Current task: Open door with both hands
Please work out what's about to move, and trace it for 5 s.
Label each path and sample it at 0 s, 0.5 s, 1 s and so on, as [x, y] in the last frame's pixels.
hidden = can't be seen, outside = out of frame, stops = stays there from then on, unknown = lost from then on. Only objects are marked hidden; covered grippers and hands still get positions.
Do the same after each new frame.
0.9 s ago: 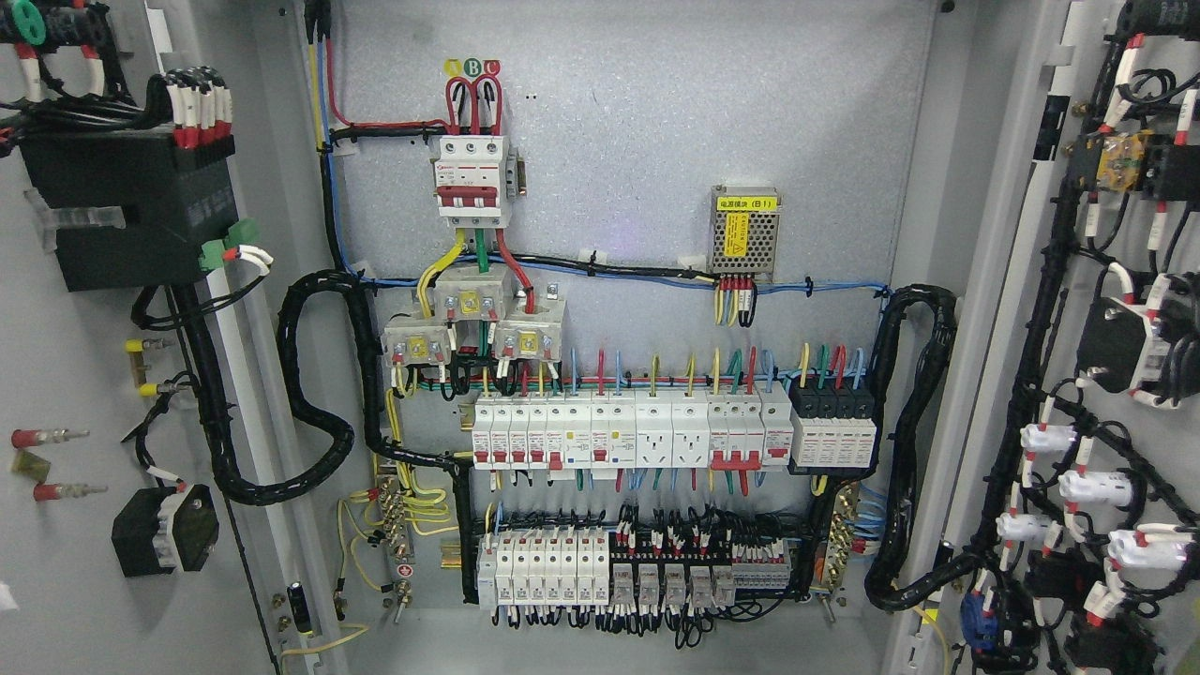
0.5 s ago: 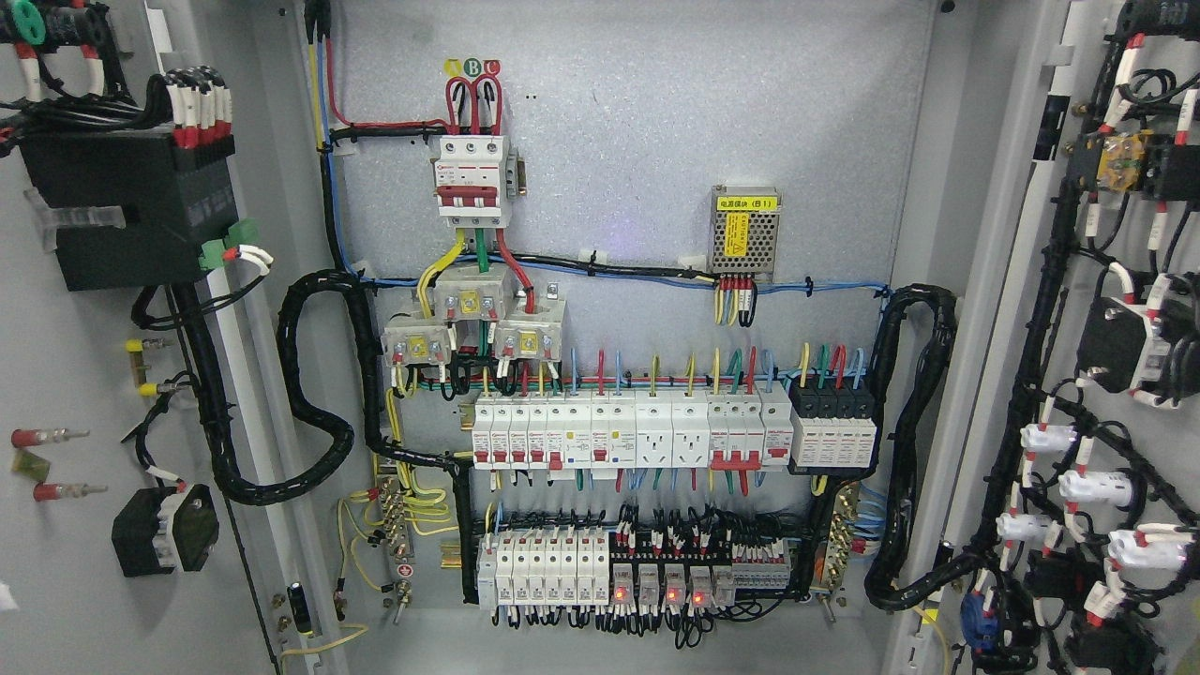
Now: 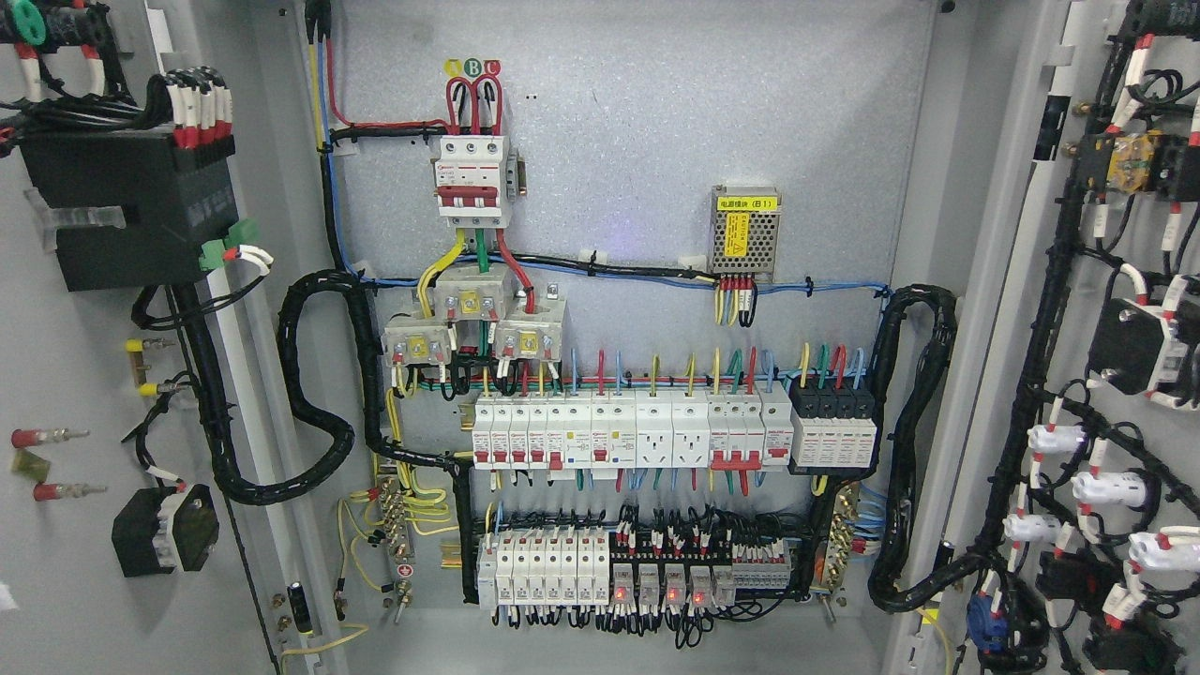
grey cabinet door with wiring: [113, 352] [106, 358] [98, 364] [92, 368] [88, 372] stops

